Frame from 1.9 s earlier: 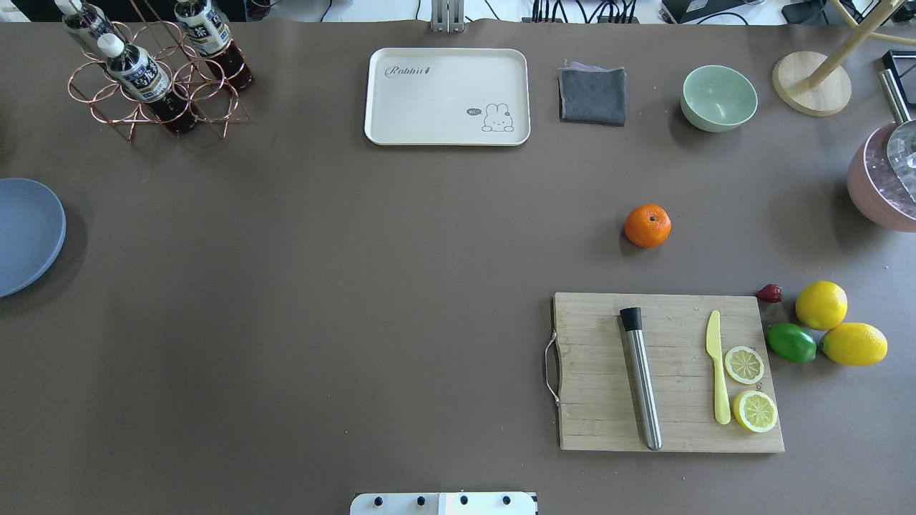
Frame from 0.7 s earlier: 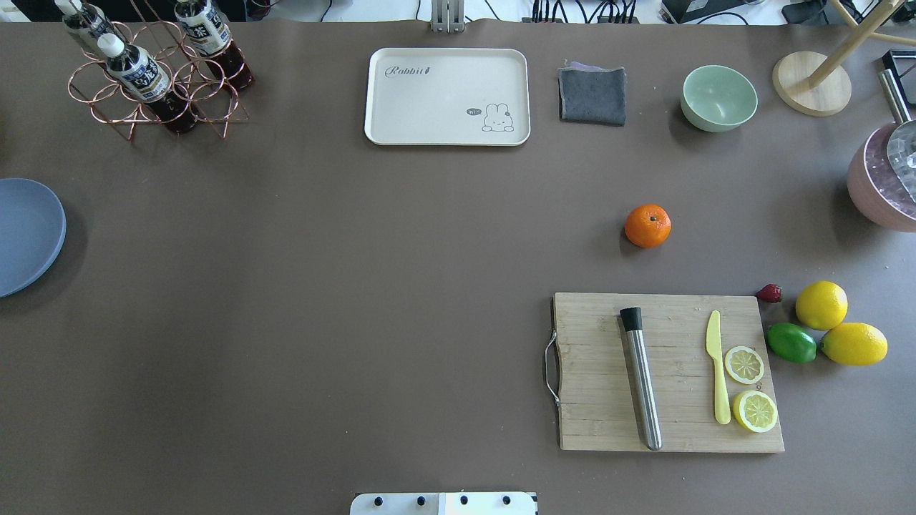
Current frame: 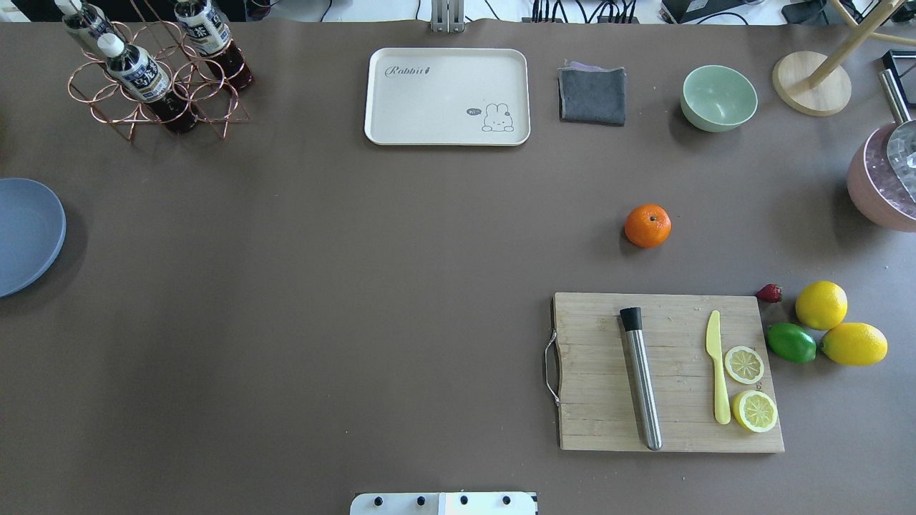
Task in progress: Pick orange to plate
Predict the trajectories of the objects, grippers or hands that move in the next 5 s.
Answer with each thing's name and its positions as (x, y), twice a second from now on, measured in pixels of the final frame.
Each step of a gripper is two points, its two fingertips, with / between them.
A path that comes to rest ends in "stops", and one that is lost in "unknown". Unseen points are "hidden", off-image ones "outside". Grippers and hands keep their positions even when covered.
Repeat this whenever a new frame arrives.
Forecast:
blue plate: (0, 239) (0, 239) (0, 239) (0, 239) (0, 239) (0, 239) (10, 234) (51, 199) (157, 185) (284, 208) (380, 240)
robot's left gripper: outside outside outside outside outside outside outside outside (81, 186)/(83, 185) (232, 225)/(234, 224) (323, 268)/(325, 267)
robot's right gripper: outside outside outside outside outside outside outside (874, 191)/(915, 183) (760, 175)/(807, 169) (680, 195)/(728, 188) (644, 207)/(692, 200)

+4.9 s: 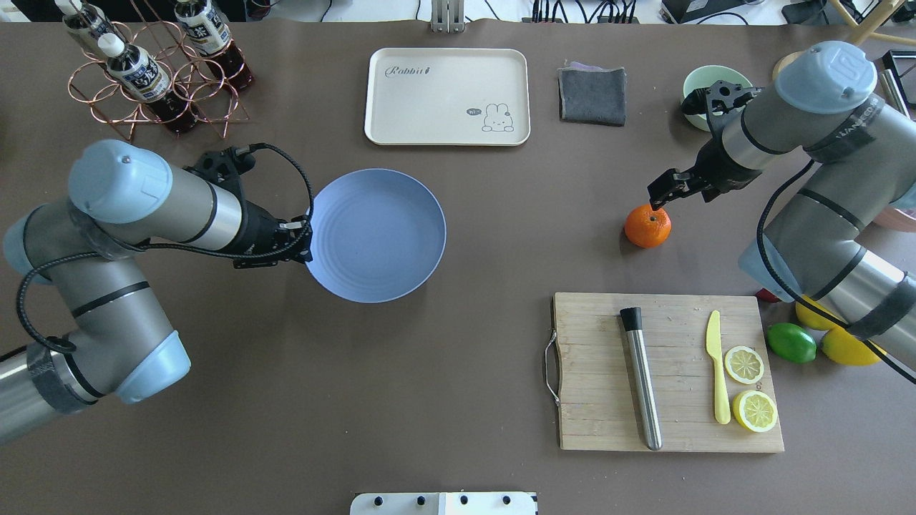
blue plate: (375, 235) (391, 252) (408, 270) (419, 282) stops
orange: (647, 226) (647, 226) (647, 226) (630, 222) (547, 224) (464, 255) (435, 268) stops
robot's left gripper: (304, 255)/(306, 254) (347, 291)/(349, 290) (353, 300)/(356, 299) (345, 302)/(366, 293) (270, 276)/(318, 260) (144, 231)/(193, 223) (127, 221)/(176, 216) (122, 216)/(171, 211) (35, 180)/(88, 180) outside outside
robot's right gripper: (654, 205)/(701, 197) (629, 219)/(677, 212) (625, 228)/(672, 220) (616, 223)/(655, 220) (525, 218)/(566, 221) (431, 259)/(474, 264) (408, 268)/(454, 272) (409, 257)/(462, 263) (553, 184)/(605, 189) (820, 162)/(867, 154) outside

